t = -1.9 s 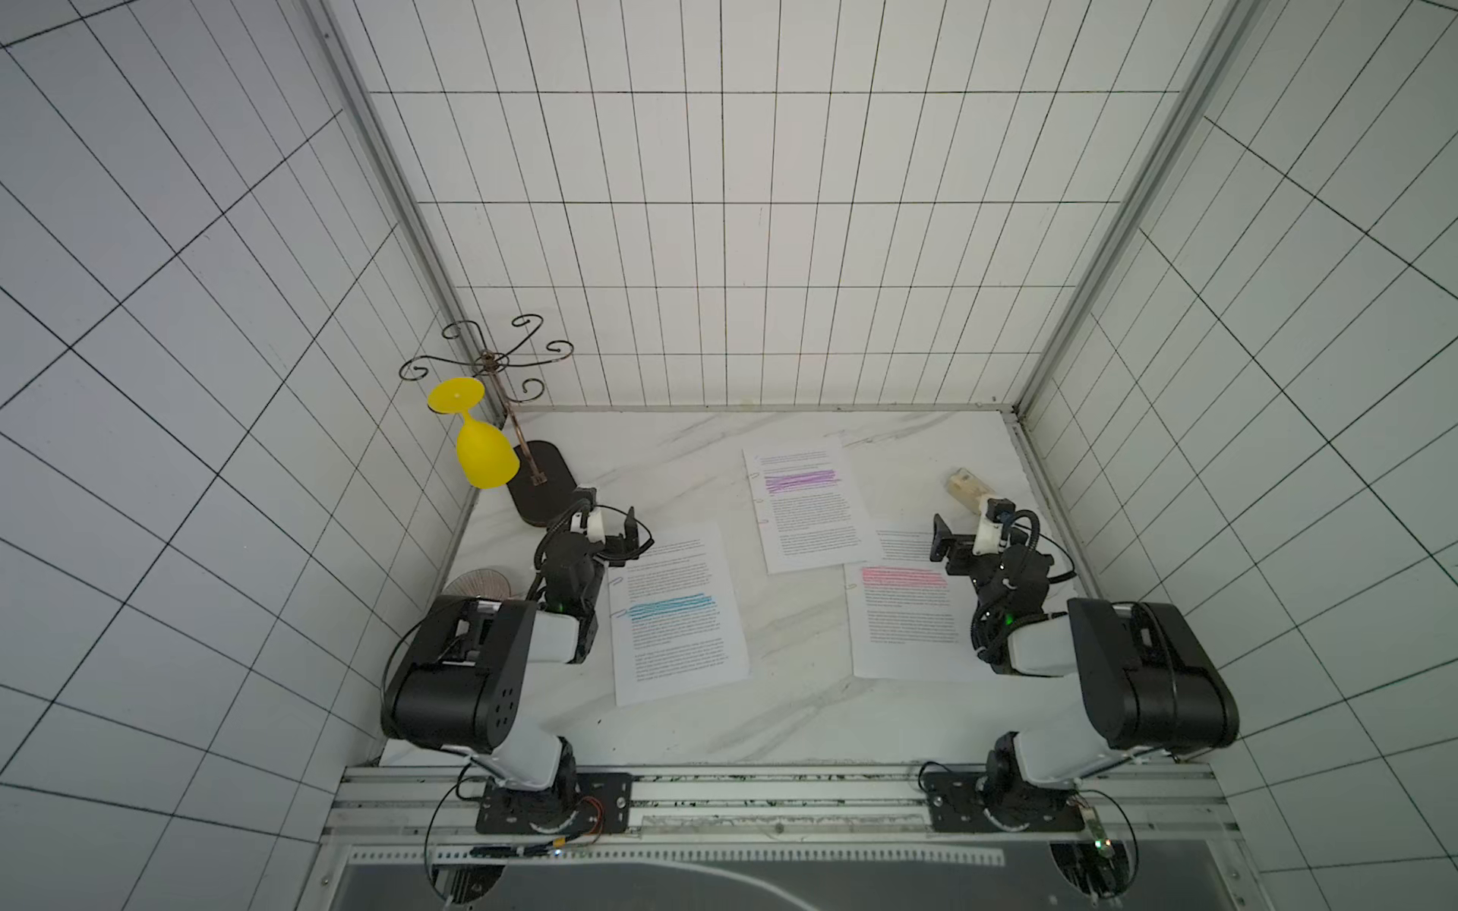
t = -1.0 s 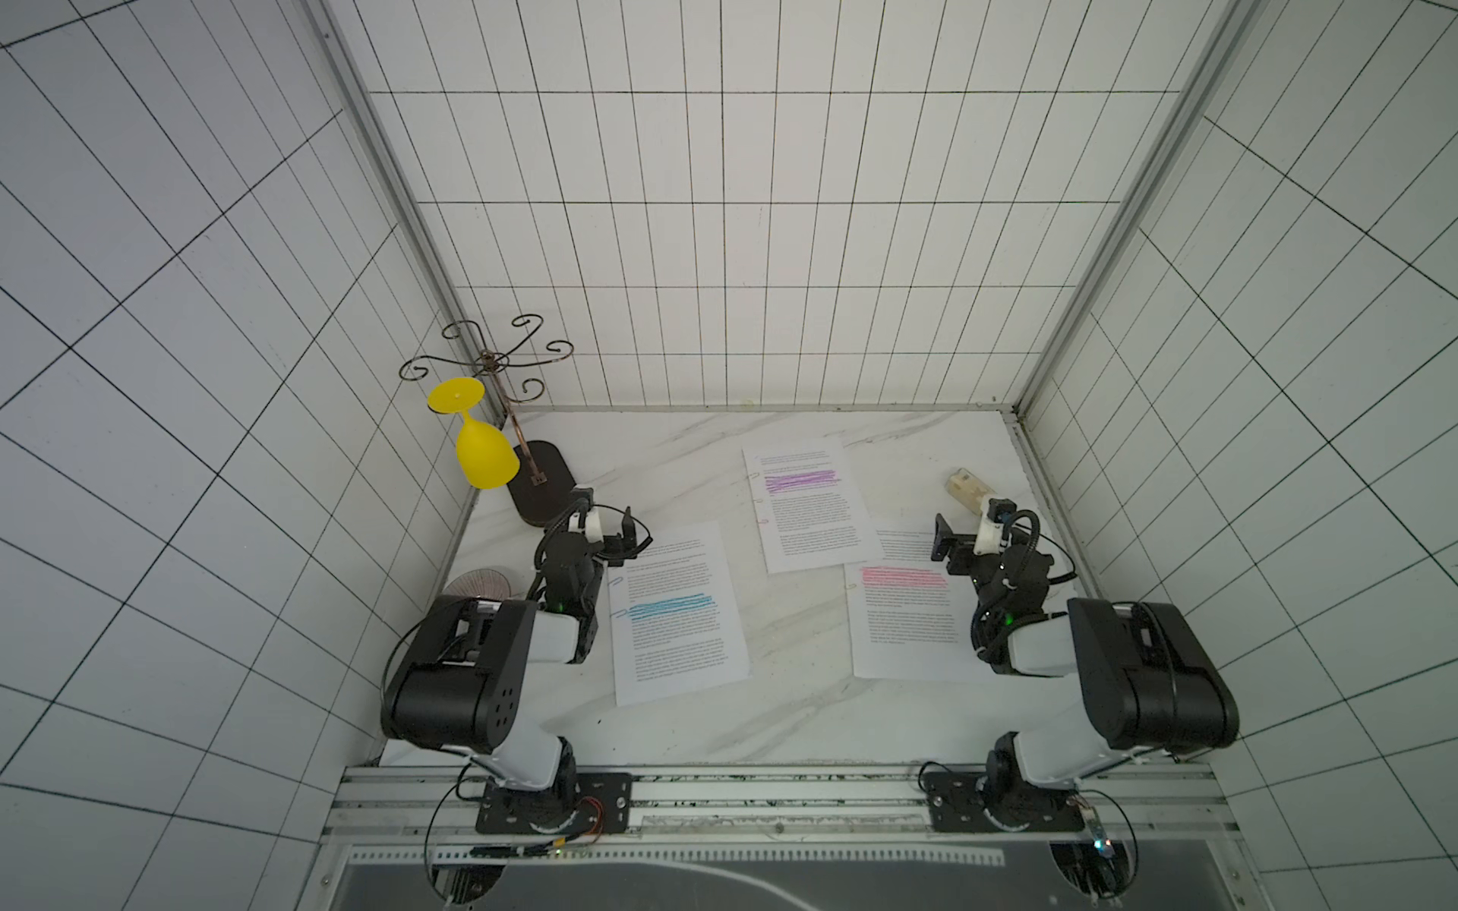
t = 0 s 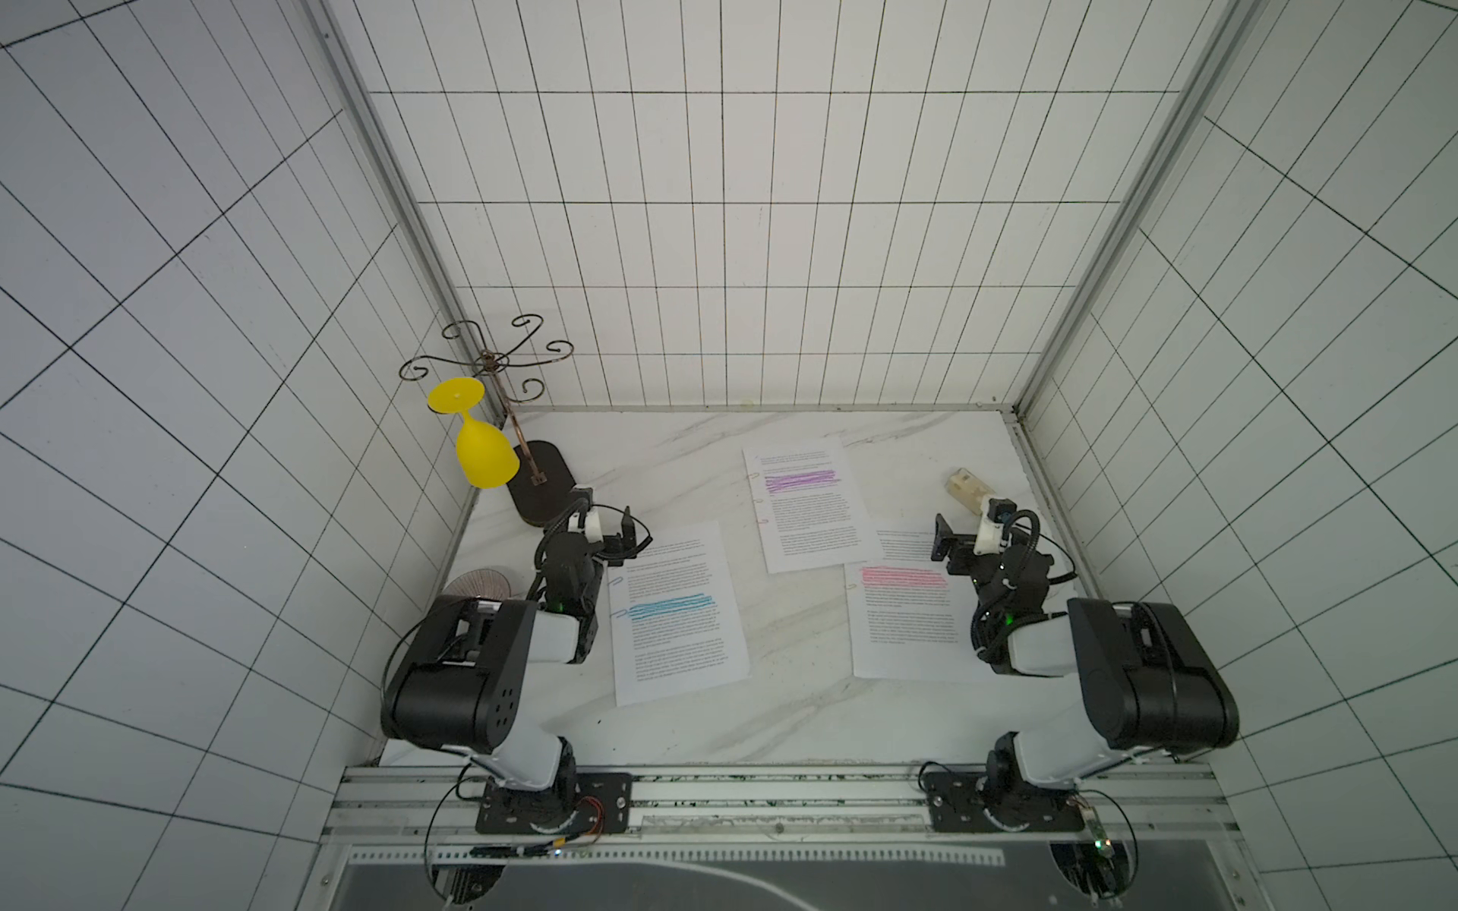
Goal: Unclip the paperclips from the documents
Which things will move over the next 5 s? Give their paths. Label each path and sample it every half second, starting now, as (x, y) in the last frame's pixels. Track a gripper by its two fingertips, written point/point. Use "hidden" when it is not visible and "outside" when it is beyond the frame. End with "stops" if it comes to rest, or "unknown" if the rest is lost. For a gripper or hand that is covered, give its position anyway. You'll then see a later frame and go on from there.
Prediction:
purple-highlighted document: (809, 501) (809, 501) (809, 501) (809, 501) (805, 499) (808, 497) (809, 495) (799, 494) (754, 453) (739, 411) (709, 449)
yellow paperclip: (754, 471) (754, 471) (754, 471) (754, 471) (752, 469) (758, 467) (759, 467) hidden hidden (729, 376) hidden
robot's left gripper: (572, 511)/(626, 511) (597, 447)/(644, 439) (715, 496)/(755, 489) (739, 517)/(775, 505) (748, 533)/(780, 520) (767, 538)/(796, 521) (779, 535)/(795, 525) (782, 538)/(783, 537) (753, 493)/(753, 493) (709, 475)/(710, 475) (693, 480)/(693, 481)
robot's right gripper: (939, 516)/(994, 519) (941, 505)/(996, 512) (884, 527)/(930, 534) (860, 539)/(894, 546) (855, 542)/(878, 548) (850, 539)/(867, 544) (847, 539)/(863, 543) (837, 541)/(854, 545) (832, 511)/(859, 513) (826, 482)/(841, 471) (799, 492)/(806, 469)

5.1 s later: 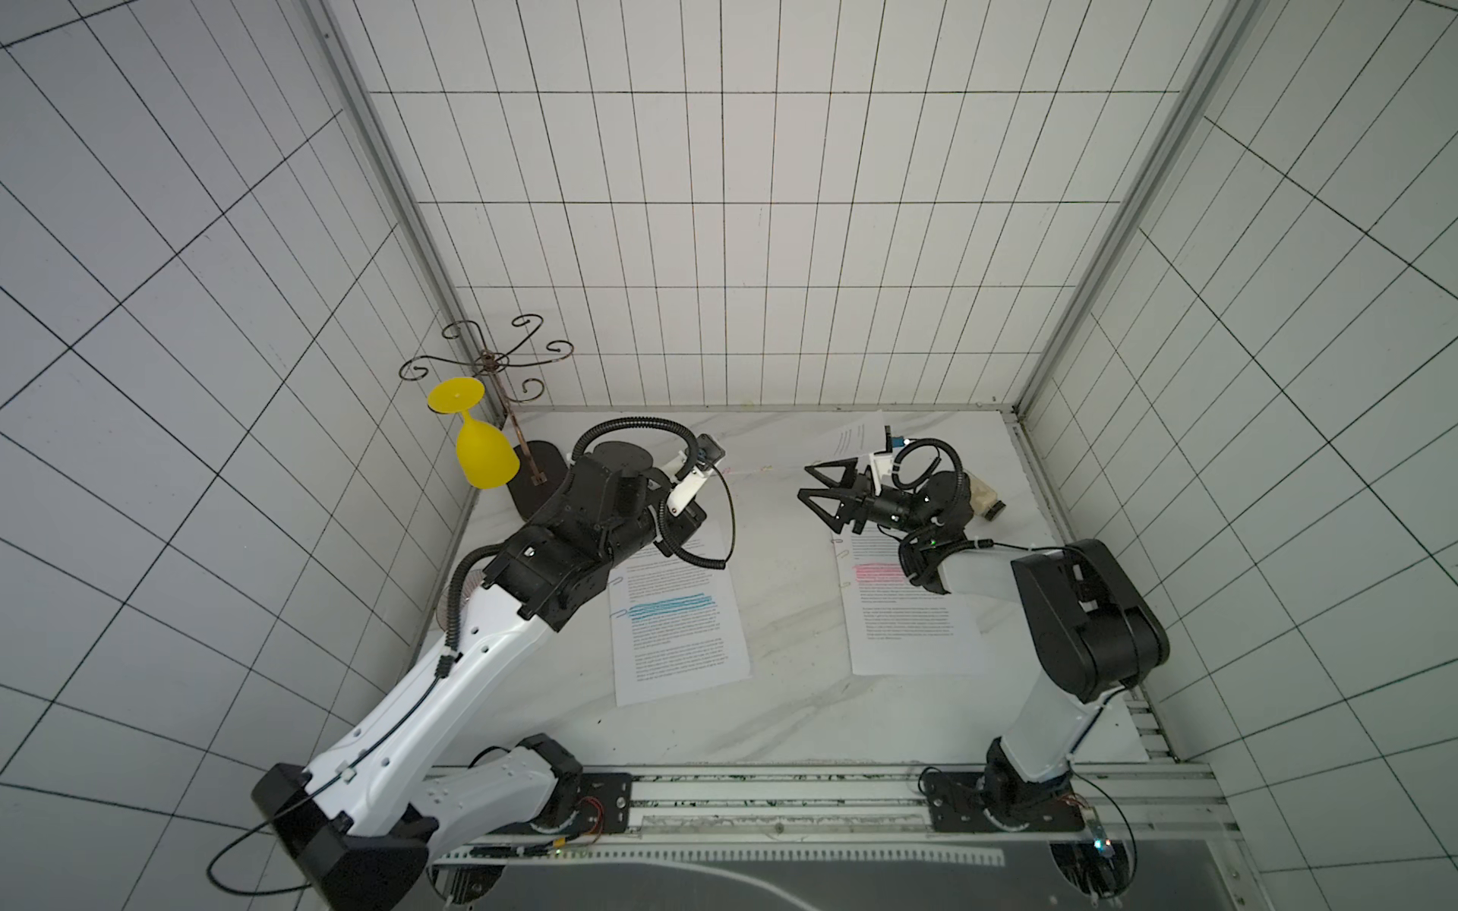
purple-highlighted document: (704, 455) (763, 478) (792, 461) (791, 457) (788, 460) (788, 482) (786, 508) (784, 517) (788, 515) (791, 511) (811, 500)
yellow paperclip: hidden hidden (788, 417) (766, 414) (729, 424) (717, 453) (720, 471) (727, 483) (729, 487) stops
yellow paperclip: hidden hidden (754, 453) (740, 454) (718, 462) hidden (706, 515) (711, 526) (715, 526) (720, 527) (745, 520)
pink paperclip: hidden hidden (722, 485) (717, 489) (711, 494) (713, 518) (704, 542) (708, 553) (715, 553) (719, 552) (748, 545)
robot's left gripper: (698, 484)/(698, 484) (706, 493)/(707, 494) (720, 514)/(721, 515) (718, 530)/(719, 531) (706, 512)/(730, 545) (719, 469)/(745, 502) (726, 457)/(737, 472) (731, 473)/(738, 484) (731, 483)/(736, 492) (732, 491)/(732, 491) (710, 489)/(710, 489)
robot's right gripper: (800, 490)/(806, 466) (823, 471)/(835, 430) (829, 463)/(835, 427) (839, 445)/(841, 425) (830, 444)/(831, 442) (829, 481)/(829, 479) (825, 499)/(824, 497) (822, 506)/(822, 504) (826, 500)/(826, 498) (831, 493)/(831, 491) (854, 469)/(854, 468)

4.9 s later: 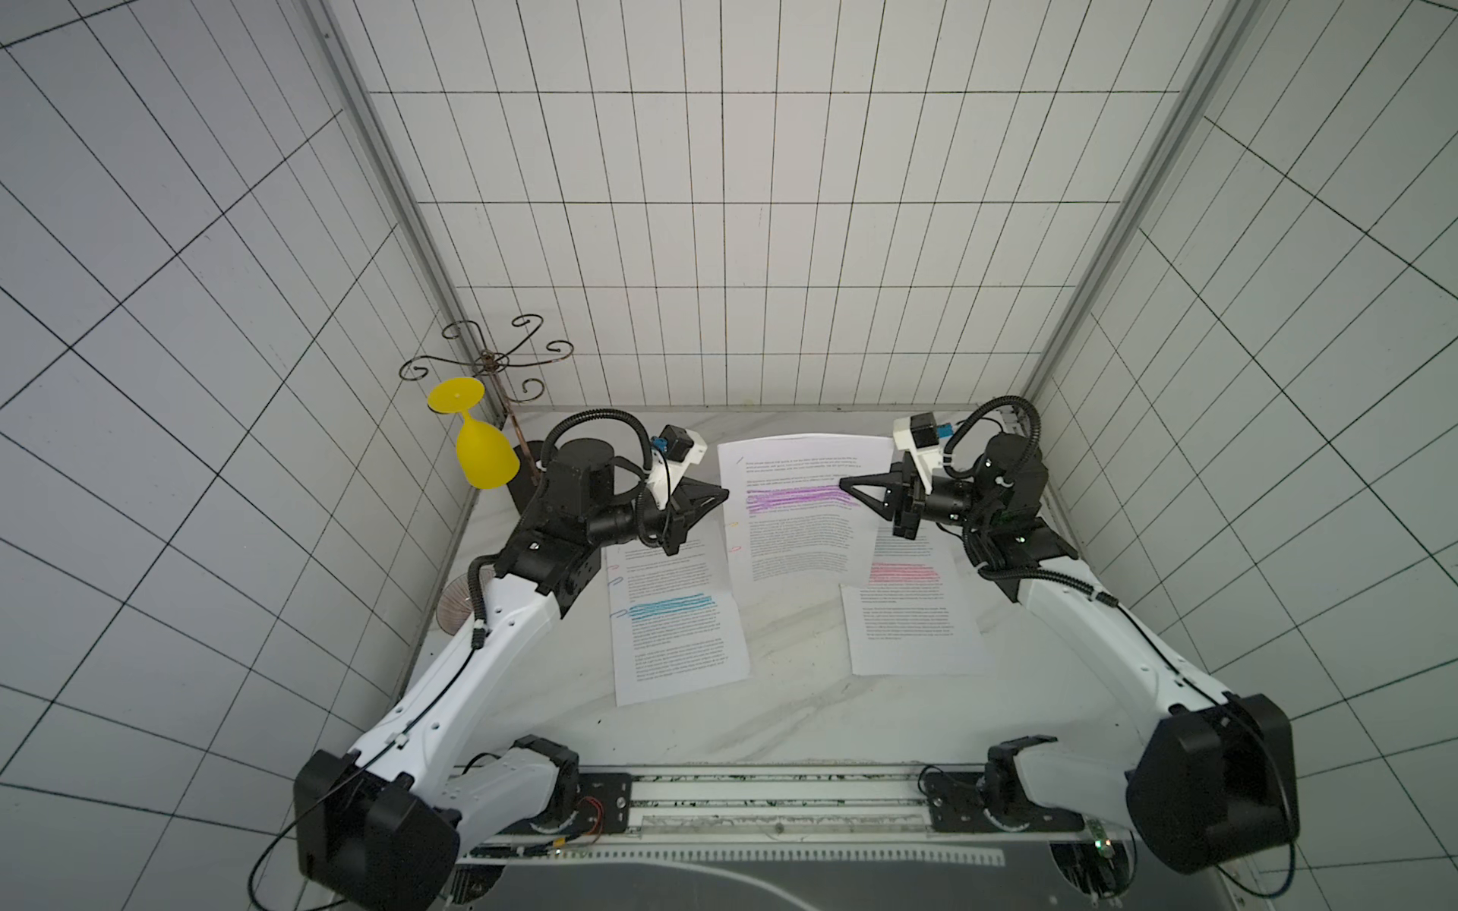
purple-highlighted document: (802, 506) (868, 469) (874, 499) (881, 518) (876, 507) (865, 504) (844, 514) (824, 532) (814, 530) stops
yellow paperclip: (727, 494) (711, 517) (746, 579) (776, 630) (781, 647) stops
yellow paperclip: (731, 528) (830, 473) (835, 503) (842, 525) (835, 508) (818, 502) (792, 516) (768, 536) (758, 541) stops
pink paperclip: (734, 553) (832, 498) (833, 528) (837, 550) (834, 535) (824, 531) (802, 548) (777, 566) (761, 574) stops
robot's left gripper: (724, 492)/(724, 492) (716, 519)/(717, 520) (760, 595)/(761, 596) (781, 633)/(782, 633) (762, 644)/(797, 656) (736, 511)/(768, 524) (754, 478)/(781, 496) (768, 494)/(790, 519) (776, 530)/(783, 542) (769, 535)/(772, 540) (761, 534)/(761, 534)
robot's right gripper: (843, 479)/(843, 478) (872, 456)/(873, 456) (882, 471)/(884, 471) (887, 482)/(889, 482) (876, 463)/(878, 463) (864, 468)/(866, 468) (849, 481)/(850, 480) (827, 495)/(828, 494) stops

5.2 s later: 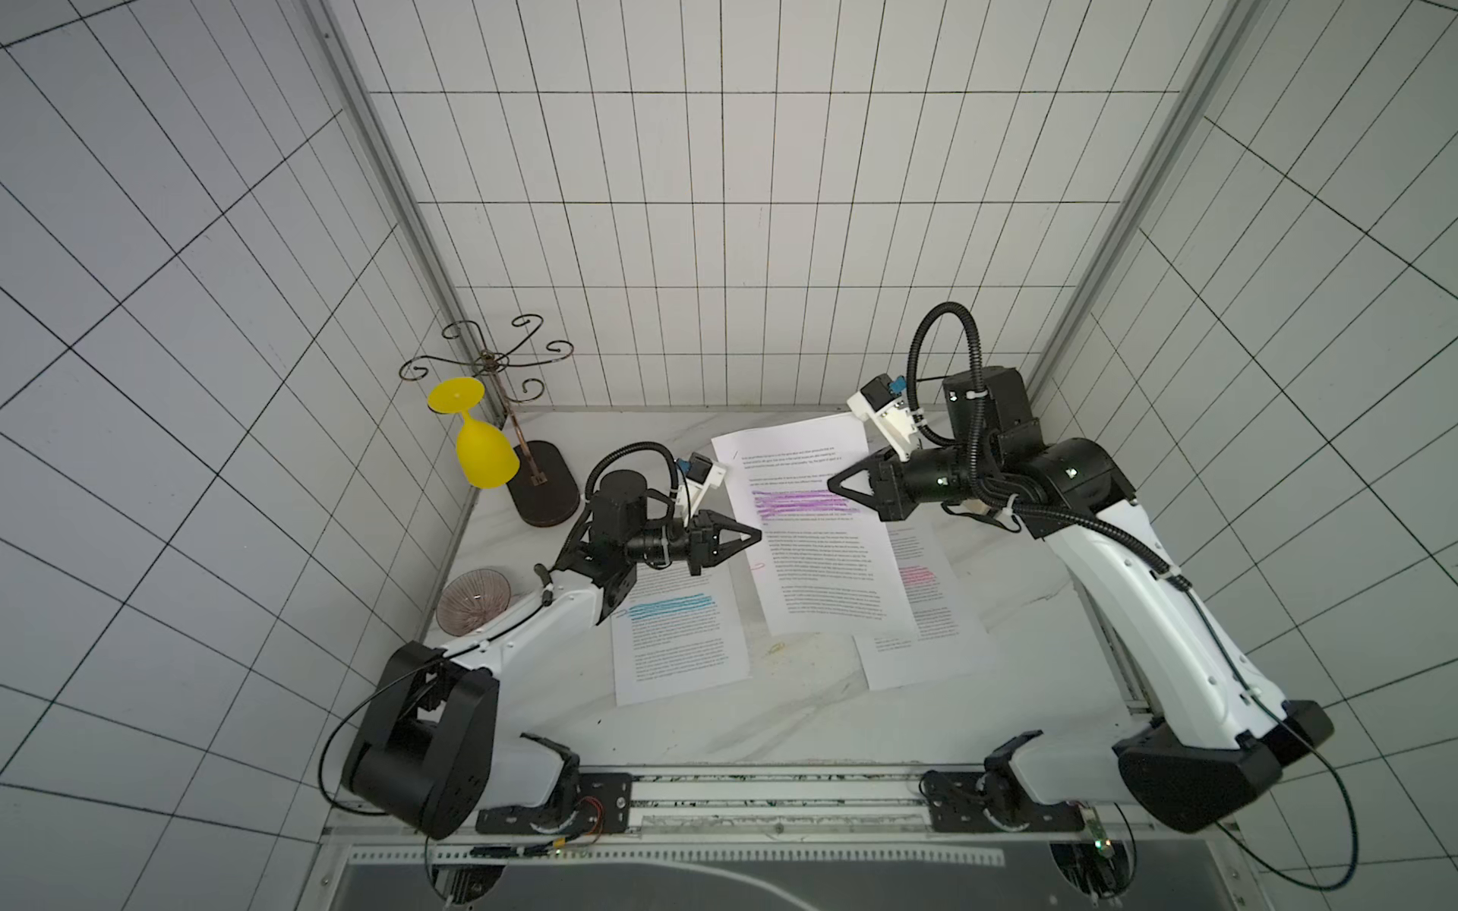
purple-highlighted document: (813, 526) (808, 523) (819, 515) (843, 504) (859, 500) (863, 502) (854, 508) (834, 510) (824, 513) stops
yellow paperclip: (752, 535) (749, 534) (753, 573) (761, 639) (771, 679) stops
pink paperclip: (754, 567) (747, 564) (760, 550) (789, 529) (811, 520) (823, 523) (816, 526) (783, 522) (747, 522) stops
robot's left gripper: (759, 533)/(760, 535) (755, 532)/(755, 533) (731, 534)/(732, 534) (743, 607)/(744, 607) (774, 686)/(775, 686) (761, 677)/(790, 695) (748, 568)/(779, 589) (727, 503)/(757, 529) (744, 481)/(768, 509) (765, 515)/(769, 522) (760, 522)/(765, 531)
robot's right gripper: (828, 487)/(829, 486) (829, 486)/(831, 485) (858, 485)/(860, 484) (879, 475)/(881, 474) (879, 473)/(881, 472) (878, 476)/(880, 476) (866, 483)/(867, 483) (853, 495)/(854, 494) stops

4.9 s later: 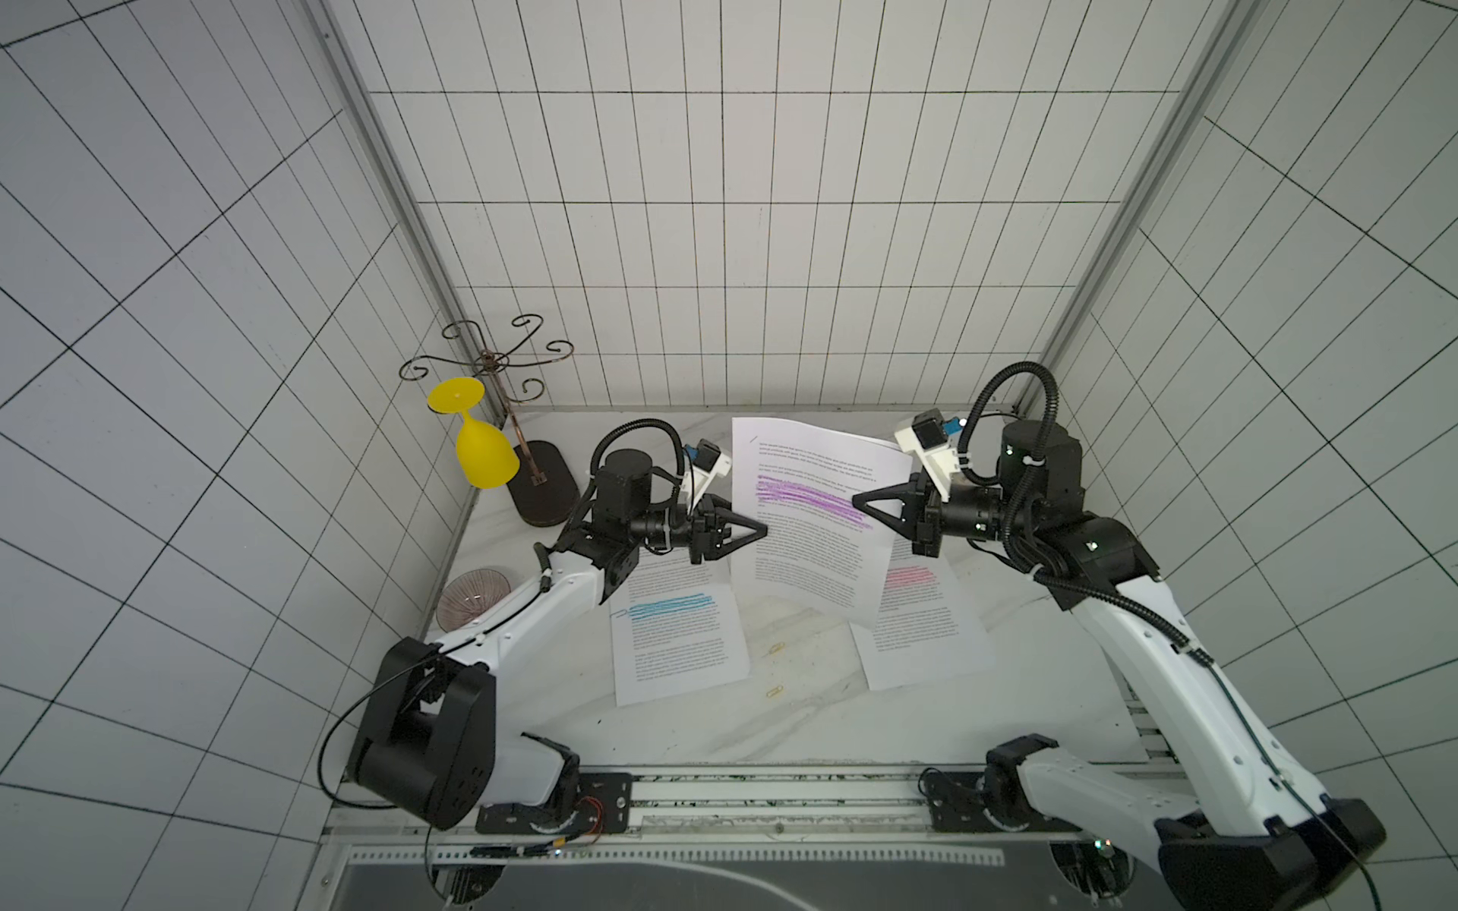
purple-highlighted document: (818, 512) (820, 512) (820, 517) (820, 524) (818, 531) (883, 520) (888, 496) (890, 486) (849, 481) (794, 485) (787, 484)
pink paperclip: (743, 531) (745, 535) (743, 535) (745, 544) (743, 546) (724, 557) (757, 627) (774, 670) stops
robot's left gripper: (762, 521)/(766, 530) (758, 528)/(762, 535) (753, 533)/(754, 533) (751, 543)/(751, 543) (744, 544)/(744, 545) (716, 554)/(716, 554) (775, 649)/(775, 650) (771, 649)/(791, 667) (728, 562)/(755, 572) (681, 518)/(711, 524) (684, 521)/(713, 526)
robot's right gripper: (853, 501)/(853, 500) (858, 497)/(858, 495) (861, 497)/(862, 495) (864, 497)/(865, 496) (868, 508)/(869, 507) (892, 497)/(893, 496) (899, 486)/(900, 486) (902, 481)/(904, 480) (861, 477)/(863, 477) (811, 454)/(812, 454) (829, 464)/(830, 464)

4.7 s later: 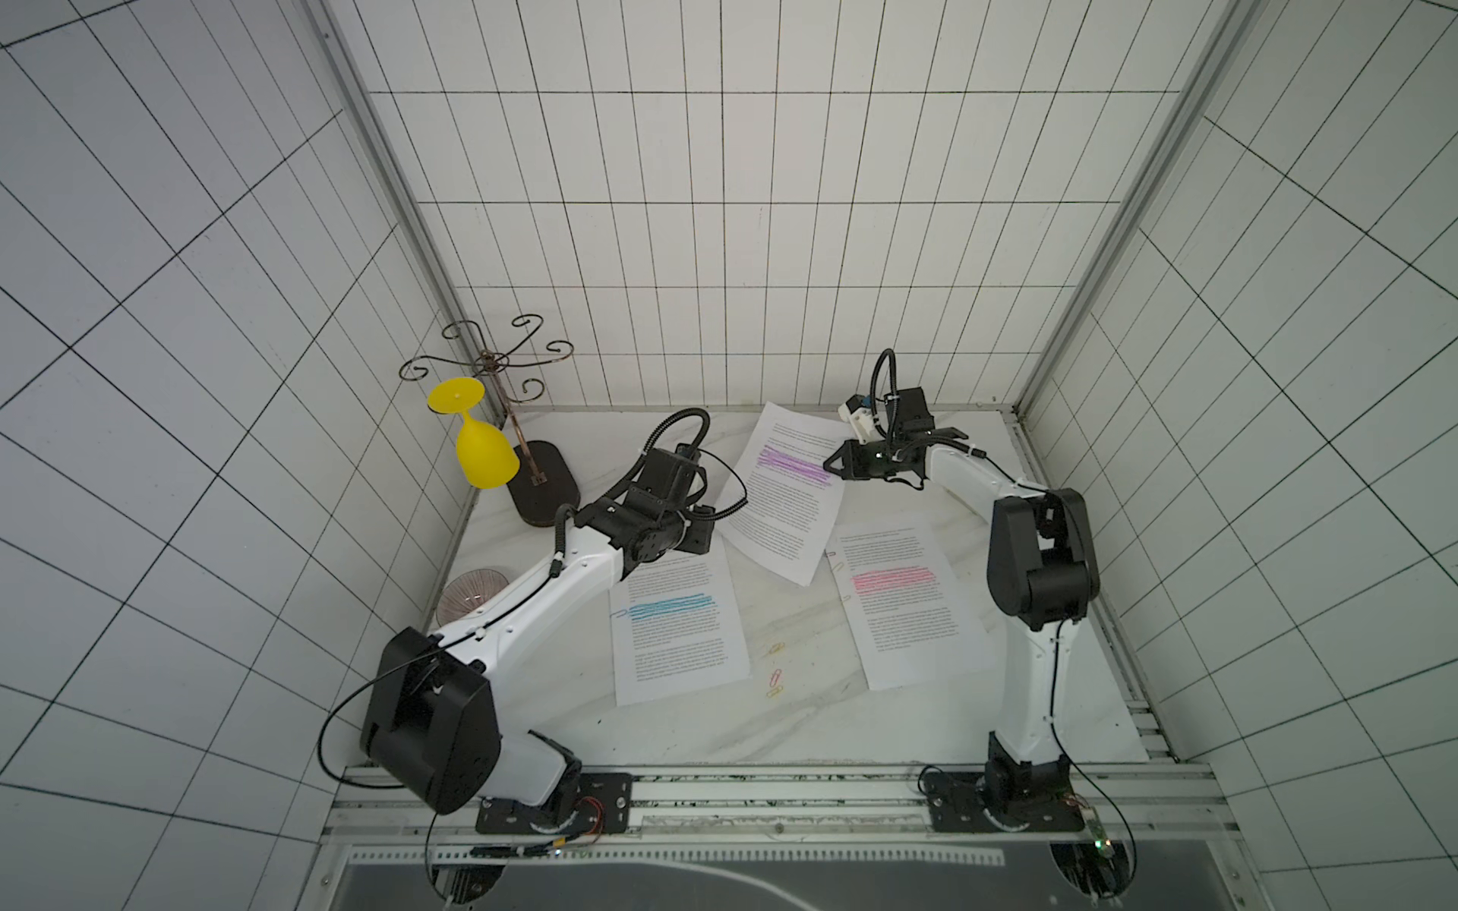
pink-highlighted document: (902, 599) (902, 599) (902, 599) (902, 599) (902, 599) (901, 599) (900, 599) (880, 565) (823, 495) (809, 507) (819, 518)
robot's left gripper: (683, 521)/(712, 526) (687, 523)/(716, 528) (724, 528)/(765, 540) (784, 548)/(823, 547) (809, 573)/(849, 569) (835, 574)/(872, 563) (861, 566)/(863, 565) (852, 544)/(853, 544) (797, 487)/(798, 487) (788, 504)/(788, 505) (786, 510)/(787, 511)
robot's right gripper: (823, 466)/(825, 466) (826, 446)/(829, 446) (857, 426)/(897, 437) (904, 498)/(950, 511) (921, 539)/(953, 551) (920, 552)/(933, 558) (918, 550)/(931, 556) (909, 509)/(930, 517) (901, 476)/(914, 467) (869, 499)/(875, 467) (867, 502)/(875, 468)

